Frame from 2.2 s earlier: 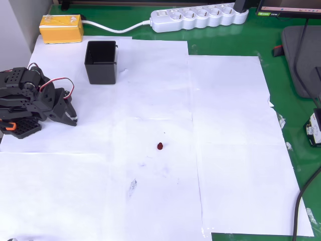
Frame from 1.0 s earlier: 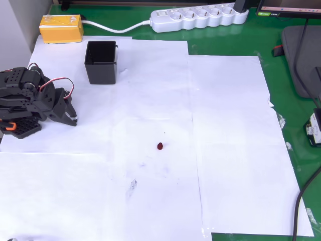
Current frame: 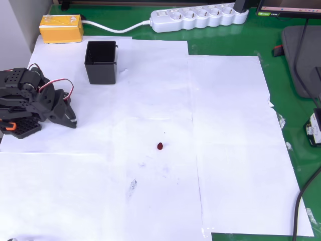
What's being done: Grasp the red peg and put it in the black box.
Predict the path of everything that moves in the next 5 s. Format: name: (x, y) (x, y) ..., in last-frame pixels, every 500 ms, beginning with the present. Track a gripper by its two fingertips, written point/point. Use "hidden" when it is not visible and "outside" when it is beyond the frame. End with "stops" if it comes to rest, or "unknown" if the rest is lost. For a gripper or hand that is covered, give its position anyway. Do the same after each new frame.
black robot gripper: (76, 128)/(76, 124) (91, 132)/(91, 128) (105, 136)/(106, 132) (110, 139)/(111, 136) (118, 142)/(119, 138) (128, 145)/(129, 140) (134, 147)/(137, 137) (142, 149)/(147, 132) (148, 150)/(153, 133) (156, 150)/(160, 133) (158, 151)/(162, 134)

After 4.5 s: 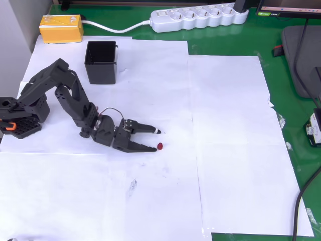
red peg: (160, 146) (160, 146) (160, 146) (160, 146) (160, 146) (160, 146) (160, 147) (163, 146) (173, 128) (187, 90) (168, 53)
black robot gripper: (156, 150)/(160, 133) (158, 151)/(162, 134) (160, 151)/(164, 135) (161, 152)/(165, 137) (161, 152)/(164, 139) (161, 152)/(164, 142) (161, 152)/(162, 145) (164, 150)/(166, 143) (174, 133)/(175, 125) (189, 95)/(189, 87) (170, 58)/(170, 50)

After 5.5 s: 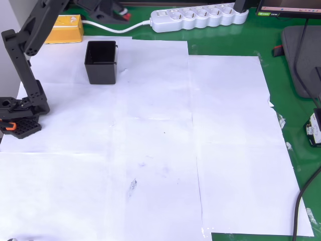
red peg: (127, 16) (107, 34) (103, 48) hidden hidden hidden hidden hidden hidden hidden hidden
black robot gripper: (128, 22)/(128, 14) (105, 38)/(108, 32) (99, 53)/(103, 47) (99, 57)/(103, 50) (100, 60)/(104, 52) (100, 61)/(103, 55) (99, 57)/(101, 52) (92, 74)/(93, 70) (80, 115)/(81, 110) (74, 126)/(75, 122) (77, 125)/(77, 121)

